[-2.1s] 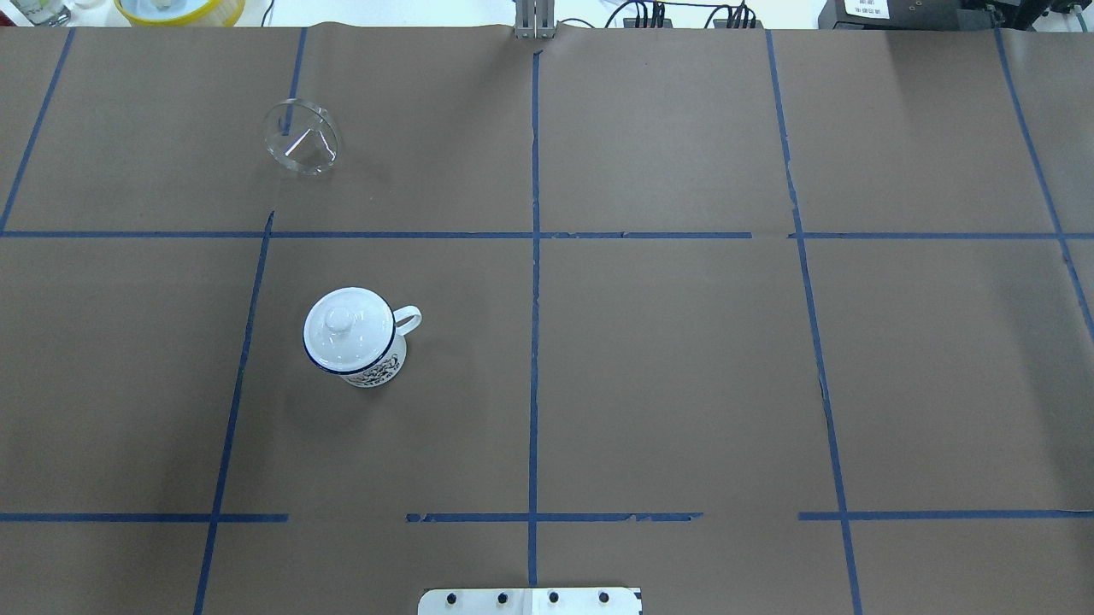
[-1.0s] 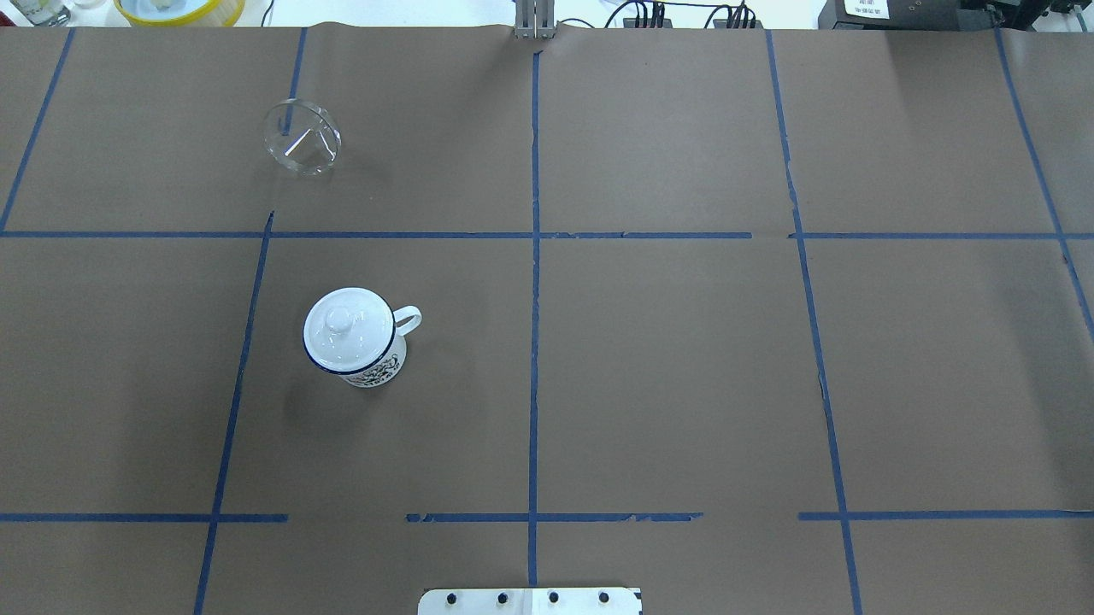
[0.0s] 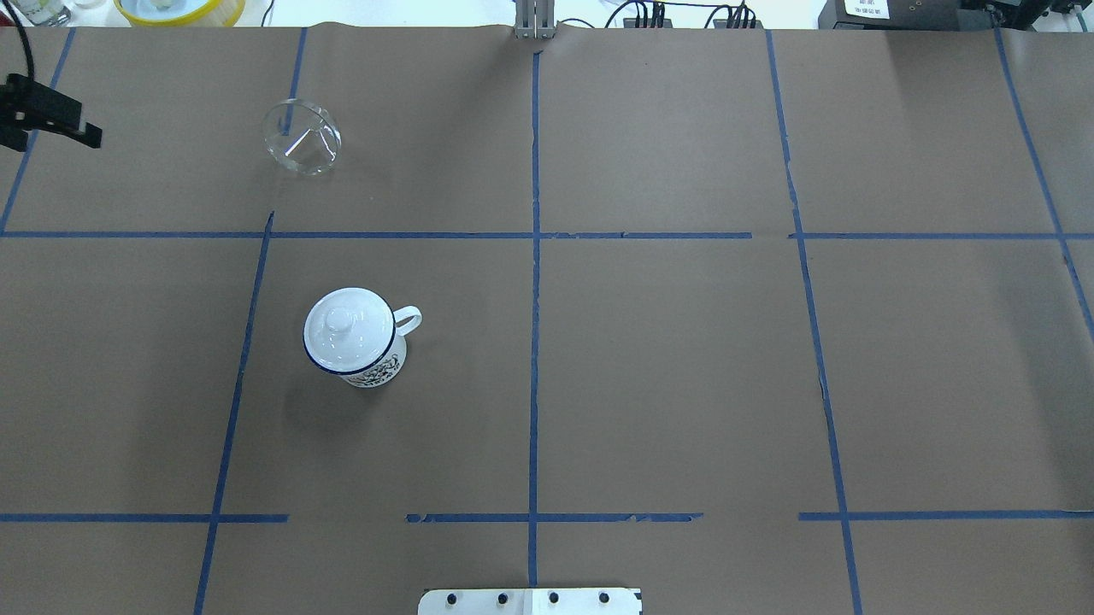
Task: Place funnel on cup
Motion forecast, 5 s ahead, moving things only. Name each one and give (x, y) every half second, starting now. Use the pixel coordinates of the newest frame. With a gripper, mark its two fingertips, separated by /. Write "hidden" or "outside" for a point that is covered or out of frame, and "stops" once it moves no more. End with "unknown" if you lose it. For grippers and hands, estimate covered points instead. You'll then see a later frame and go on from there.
white round lid with knob: (349, 330) (349, 330) (349, 330) (349, 330) (349, 330) (349, 330) (349, 330) (349, 330) (348, 328) (347, 323) (248, 362)
robot's left gripper: (36, 147)/(104, 144) (229, 228)/(298, 211) (309, 298)/(382, 281) (317, 317)/(389, 302) (310, 320)/(382, 306) (310, 322)/(381, 308) (302, 326)/(374, 312) (306, 330)/(374, 317) (331, 331)/(360, 325) (323, 325)/(351, 320) (219, 360)/(250, 357)

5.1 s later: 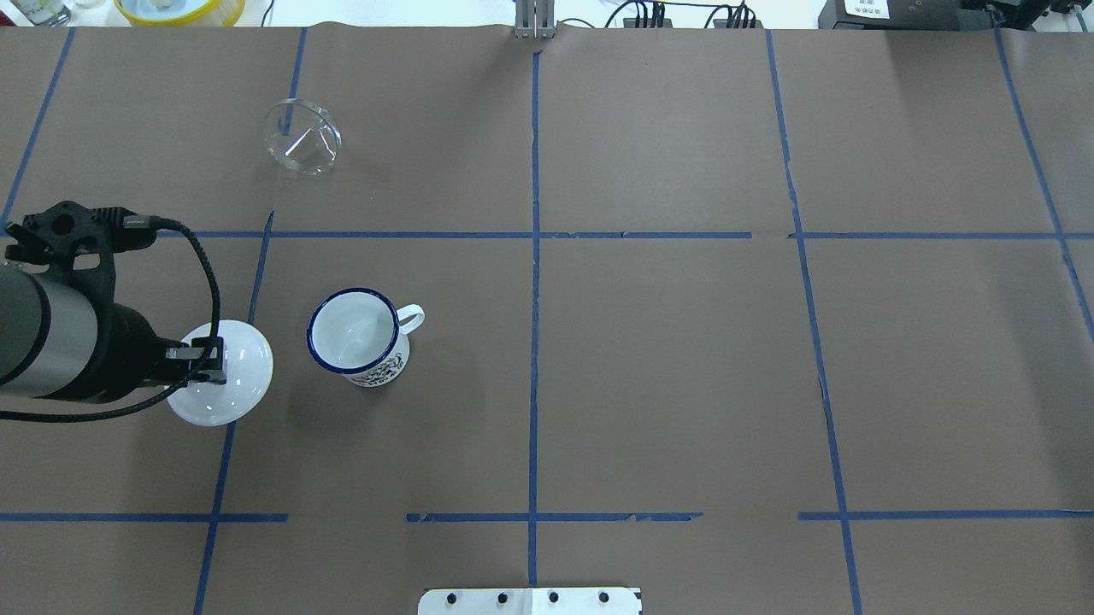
white round lid with knob: (221, 372) (240, 409) (267, 420) stops
robot's left gripper: (194, 375)/(226, 372) (220, 413)/(249, 411) (247, 424)/(272, 423) (246, 428)/(271, 426) (243, 427)/(270, 426) (212, 390)/(280, 379) (206, 278)/(263, 233) (292, 205)/(316, 144) (302, 153)/(308, 93) (297, 140)/(299, 84) (302, 121)/(303, 92)

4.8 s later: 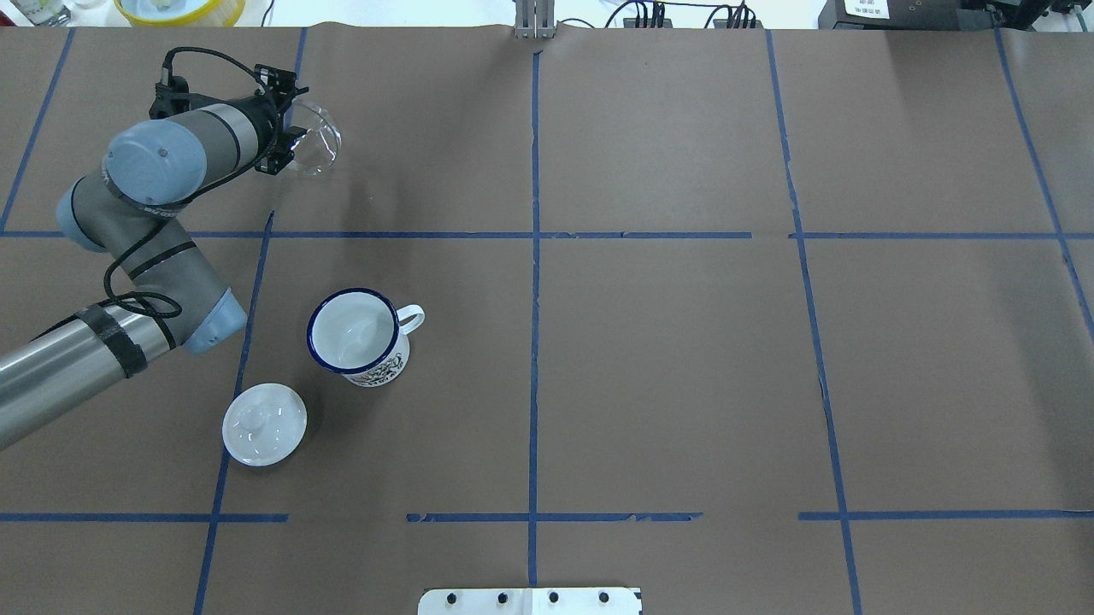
clear glass funnel: (303, 137) (298, 127) (306, 98) (322, 58) (277, 97) (254, 174) (289, 256) (316, 307) (337, 319) (346, 332) (347, 336)
robot's left gripper: (299, 134)/(301, 86) (301, 98)/(301, 96) (299, 49)/(299, 47) (320, 5)/(320, 1) (291, 39)/(292, 35) (298, 129)/(301, 127) (351, 253)/(354, 252) (372, 297)/(375, 296) (384, 303)/(387, 302) (385, 319)/(387, 319) (386, 323)/(389, 322)

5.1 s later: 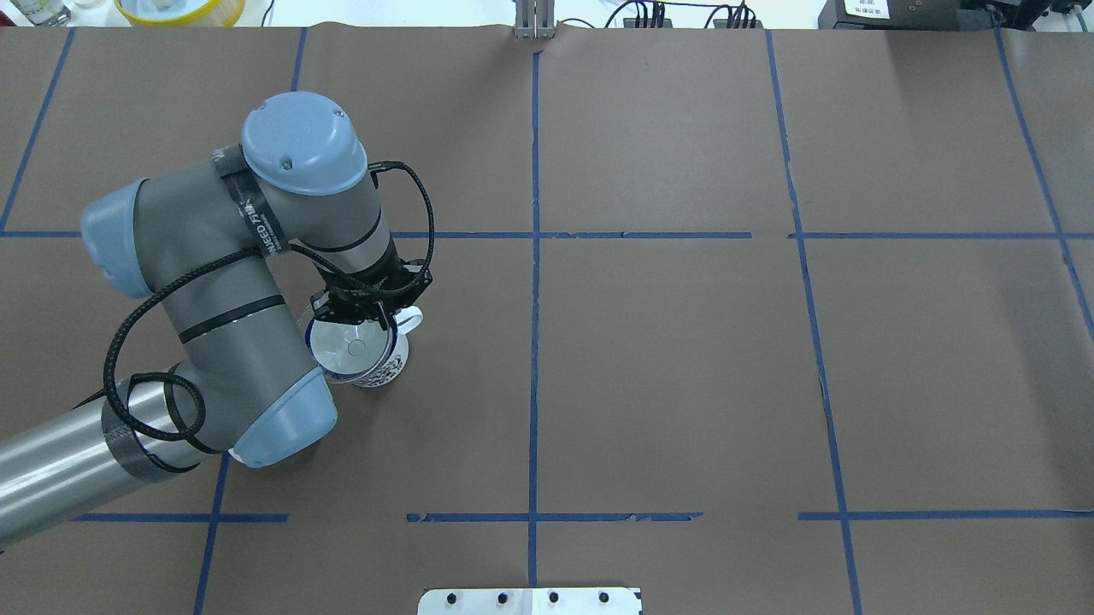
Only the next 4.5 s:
robot's left gripper: (386, 323)/(389, 322) (386, 323)/(389, 323) (375, 325)/(396, 318) (343, 305)/(414, 281) (226, 221)/(305, 210) outside/(56, 171) outside outside outside outside

